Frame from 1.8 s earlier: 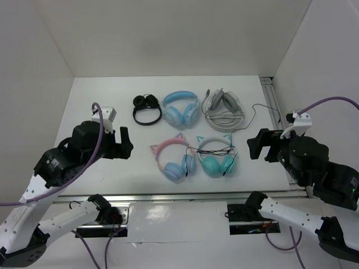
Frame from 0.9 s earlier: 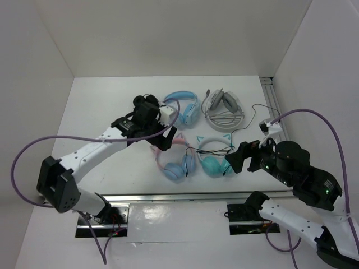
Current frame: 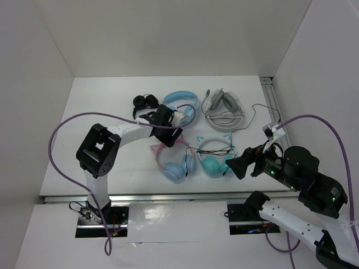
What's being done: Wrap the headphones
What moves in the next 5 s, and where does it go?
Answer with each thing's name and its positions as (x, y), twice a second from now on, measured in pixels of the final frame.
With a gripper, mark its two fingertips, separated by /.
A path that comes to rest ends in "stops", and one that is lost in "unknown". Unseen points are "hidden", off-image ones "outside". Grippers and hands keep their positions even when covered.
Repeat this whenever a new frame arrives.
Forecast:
pink and blue cat-ear headphones: (174, 158) (179, 160) (181, 160) (179, 147) (144, 146) (154, 160) (162, 164) (165, 158) (171, 150) (165, 134) (165, 129)
robot's left gripper: (163, 137)/(173, 145) (168, 142)/(171, 144) (166, 145)/(169, 147) (159, 119)/(162, 122) (130, 115)/(134, 118) (133, 125)/(135, 130) (146, 126)/(148, 130) (147, 121)/(150, 126) (151, 115)/(154, 119) (142, 103)/(146, 106) (128, 94)/(132, 96)
robot's right gripper: (224, 158)/(242, 150) (225, 158)/(242, 149) (226, 157)/(243, 148) (215, 151)/(231, 140) (205, 127)/(223, 113) (196, 142)/(208, 120) (203, 154)/(211, 127) (197, 172)/(194, 145) (195, 180)/(190, 156) (182, 162)/(182, 161) (184, 125)/(184, 125)

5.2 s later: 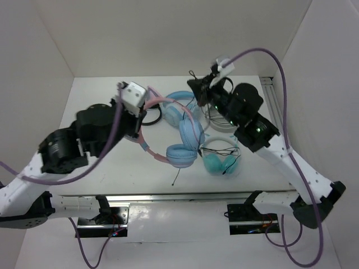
pink and blue cat-ear headphones: (167, 130) (163, 137) (165, 138) (171, 153) (169, 147) (164, 134) (156, 107) (157, 84) (153, 79) (150, 82) (145, 83)
robot's left gripper: (141, 108)/(146, 110) (136, 117)/(140, 119) (146, 118)/(150, 121) (156, 128)/(159, 132) (151, 124)/(154, 128) (138, 115)/(141, 118) (119, 96)/(123, 96) (126, 76)/(130, 75) (117, 82)/(122, 80) (117, 84)/(121, 83) (108, 85)/(112, 83)
robot's right gripper: (188, 79)/(188, 79) (187, 47)/(187, 47) (160, 73)/(160, 73) (172, 65)/(172, 65) (189, 64)/(189, 64) (176, 85)/(176, 85) (163, 110)/(163, 110) (154, 143)/(154, 143) (153, 150)/(153, 150) (146, 170)/(145, 164) (147, 185)/(144, 176)

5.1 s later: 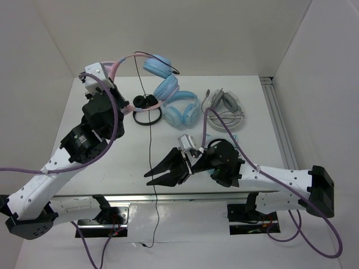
pink and blue cat-ear headphones: (143, 83) (145, 91) (147, 114) (151, 136) (151, 147) (151, 153) (151, 150) (151, 143) (150, 134) (148, 129) (147, 125)
robot's left gripper: (109, 86)/(114, 84) (108, 89)/(113, 88) (121, 105)/(126, 106) (125, 120)/(129, 122) (138, 123)/(141, 127) (133, 120)/(136, 124) (136, 124)/(139, 128) (131, 114)/(134, 117) (128, 110)/(132, 113) (123, 105)/(127, 107) (121, 103)/(125, 105)
robot's right gripper: (146, 183)/(144, 176) (136, 165)/(136, 165) (144, 127)/(144, 127) (171, 119)/(171, 119) (184, 114)/(184, 114) (184, 110)/(186, 108) (178, 112)/(181, 108) (176, 113)/(181, 108) (170, 123)/(173, 118) (170, 130)/(173, 126) (168, 136)/(171, 132)

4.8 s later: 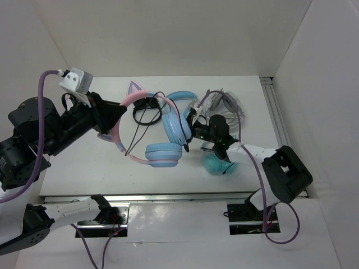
pink and blue cat-ear headphones: (148, 127) (146, 122) (145, 121) (144, 120) (144, 118) (143, 117) (140, 114) (131, 107) (136, 108) (140, 116) (149, 136)
robot's left gripper: (122, 104)/(126, 106) (119, 101)/(123, 103) (118, 100)/(122, 102) (117, 100)/(121, 102) (115, 99)/(120, 100) (115, 99)/(119, 100) (107, 99)/(112, 100) (94, 99)/(98, 99) (100, 103)/(105, 101) (108, 110)/(113, 110) (123, 122)/(127, 123)
robot's right gripper: (168, 133)/(171, 129) (168, 137)/(171, 132) (166, 142)/(170, 136) (162, 150)/(164, 144) (160, 156)/(162, 149) (161, 153)/(162, 151) (163, 155)/(164, 154) (158, 175)/(160, 174) (148, 189)/(149, 187) (144, 192)/(145, 190) (149, 181)/(150, 179)

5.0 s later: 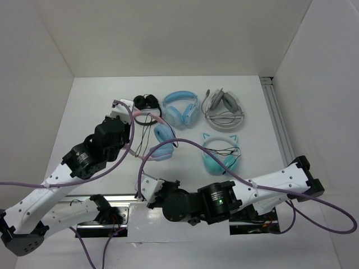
pink and blue cat-ear headphones: (149, 136) (146, 137) (145, 133) (149, 147) (153, 154) (157, 156) (158, 155) (160, 154) (162, 150) (161, 146) (161, 143)
robot's left gripper: (123, 122)/(127, 123) (120, 125)/(124, 125) (116, 124)/(120, 124) (126, 130)/(130, 132) (139, 138)/(143, 140) (144, 139)/(147, 142) (142, 133)/(145, 136) (143, 132)/(146, 135) (145, 128)/(148, 130) (142, 129)/(145, 130) (140, 132)/(143, 133)
robot's right gripper: (149, 181)/(150, 179) (145, 183)/(146, 180) (139, 193)/(139, 190) (158, 166)/(159, 164) (185, 130)/(187, 128) (179, 129)/(180, 127) (180, 129)/(181, 127) (183, 128)/(188, 120) (192, 123)/(199, 114) (202, 112)/(221, 99) (216, 81)/(243, 80)

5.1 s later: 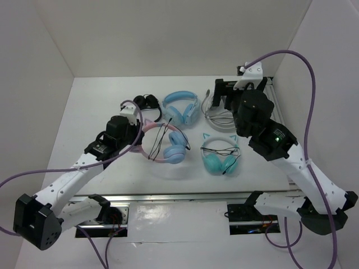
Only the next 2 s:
pink and blue cat-ear headphones: (160, 142) (168, 151) (172, 155) stops
robot's left gripper: (140, 133)/(144, 133) (144, 147)/(147, 147) (149, 150)/(152, 149) (148, 149)/(165, 148) (120, 141)/(138, 138)
robot's right gripper: (217, 85)/(244, 84) (218, 96)/(243, 94) (211, 103)/(235, 98) (207, 108)/(230, 103) (206, 123)/(227, 118)

